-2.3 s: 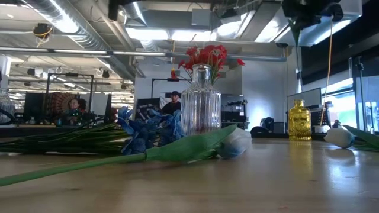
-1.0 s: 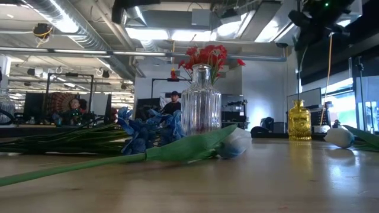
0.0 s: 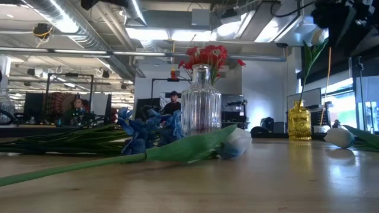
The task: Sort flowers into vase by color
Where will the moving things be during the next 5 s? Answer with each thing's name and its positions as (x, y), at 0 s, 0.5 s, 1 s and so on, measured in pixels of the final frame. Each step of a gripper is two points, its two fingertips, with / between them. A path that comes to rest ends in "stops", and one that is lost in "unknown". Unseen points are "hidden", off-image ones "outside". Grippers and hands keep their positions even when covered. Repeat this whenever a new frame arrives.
white tulip with green stem: (358, 139) (359, 140) (352, 129) (314, 73) (283, 31) (283, 47) (287, 63) (290, 78) (285, 83) stops
robot's left gripper: (127, 5)/outside (126, 8)/outside (126, 7)/outside (127, 4)/outside outside outside outside outside outside outside outside
robot's right gripper: (332, 47)/(346, 57) (352, 105)/(372, 110) (354, 145)/(360, 141) (314, 114)/(315, 114) outside (272, 28)/(272, 28) (274, 38)/(274, 38) (284, 57)/(288, 57) (282, 33)/(294, 37) outside/(279, 7) outside

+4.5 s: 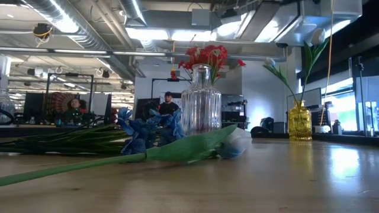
robot's left gripper: outside outside outside (167, 141)/(186, 138) (176, 165)/(187, 168) outside outside outside outside outside outside
robot's right gripper: outside/(279, 7) outside outside outside outside outside outside outside outside outside outside

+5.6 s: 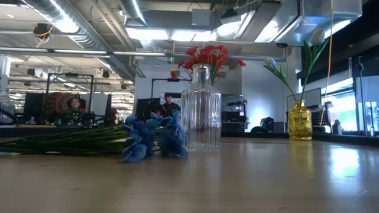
white tulip with green stem: hidden hidden hidden (296, 38) (292, 52) (298, 49) (292, 63) (288, 73) stops
blue flower bunch: (108, 140) (108, 140) (108, 140) (108, 140) (108, 140) (108, 140) (108, 140) (108, 140) (108, 140) (108, 140) (115, 126)
robot's left gripper: outside outside outside outside outside outside outside outside outside (84, 102)/(76, 93) (101, 155)/(99, 154)
robot's right gripper: outside outside outside (288, 17)/(288, 17) (284, 32)/(284, 32) (289, 25)/(289, 25) (284, 42)/(284, 42) (283, 56)/(293, 57) (286, 21)/(299, 30) (290, 15)/(302, 25) (290, 14)/(301, 25)

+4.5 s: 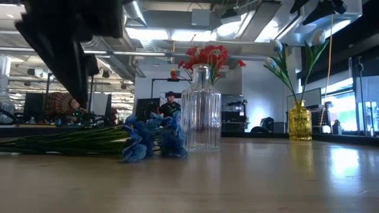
blue flower bunch: (108, 140) (115, 126) (120, 102) hidden (205, 15) (204, 22) (210, 33) stops
blue flower bunch: (18, 151) (18, 151) (18, 151) (18, 151) (18, 151) (18, 151) (18, 151) (18, 151) (18, 142) (22, 95) (40, 53)
robot's left gripper: (84, 102)/(76, 93) (101, 155)/(99, 154) (132, 20)/(132, 20) outside outside outside (169, 6)/outside outside outside outside (60, 31)/(59, 31)
robot's right gripper: (290, 15)/(302, 25) (290, 14)/(301, 25) (294, 12)/(304, 23) (294, 12)/(305, 22) (295, 12)/(306, 23) (295, 11)/(305, 22) (297, 14)/(307, 24) (301, 17)/(311, 26) (298, 20)/(308, 28) (298, 19)/(307, 27) (282, 5)/(290, 16)

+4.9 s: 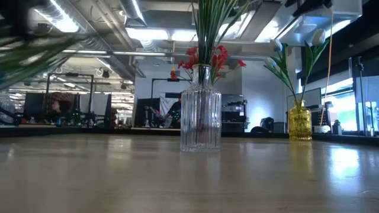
blue flower bunch: (25, 58) (100, 34) (175, 11) (193, 5) (198, 5) hidden hidden hidden hidden (205, 11) (203, 19)
robot's left gripper: (19, 49)/(19, 49) outside outside outside outside outside outside (143, 3)/outside (145, 32)/(149, 12) (174, 95)/(183, 87) (183, 94)/(192, 85)
robot's right gripper: (285, 8)/(293, 18) (278, 0)/(286, 15) outside outside outside outside outside outside outside outside outside

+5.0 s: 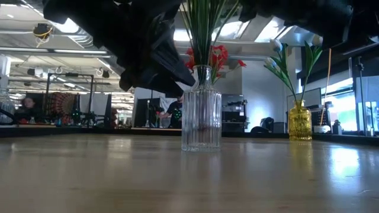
blue flower bunch: (205, 36) (208, 40) (209, 44) (208, 45) (208, 45) (208, 45) (208, 45) (208, 45) (207, 46) (204, 48) (198, 50)
blue flower bunch: (203, 19) (206, 32) (207, 41) (206, 43) (206, 43) (206, 43) (206, 43) (206, 43) (205, 43) (201, 46) (194, 49)
clear ribbed glass vase: (202, 112) (208, 113) (211, 114) (211, 114) (211, 114) (211, 114) (211, 114) (211, 114) (210, 114) (205, 115) (198, 116)
robot's left gripper: (183, 94)/(192, 85) (179, 63)/(187, 49) (176, 63)/(184, 50) (126, 58)/(131, 43) (120, 51)/(126, 36) (119, 52)/(124, 36) (140, 58)/(149, 44) (152, 78)/(161, 66) (161, 86)/(172, 74) (163, 86)/(174, 74) (163, 78)/(170, 71)
robot's right gripper: outside (214, 42)/(214, 43) (215, 63)/(217, 67) (361, 72)/(345, 91) outside outside (288, 9)/(287, 11) outside outside outside outside

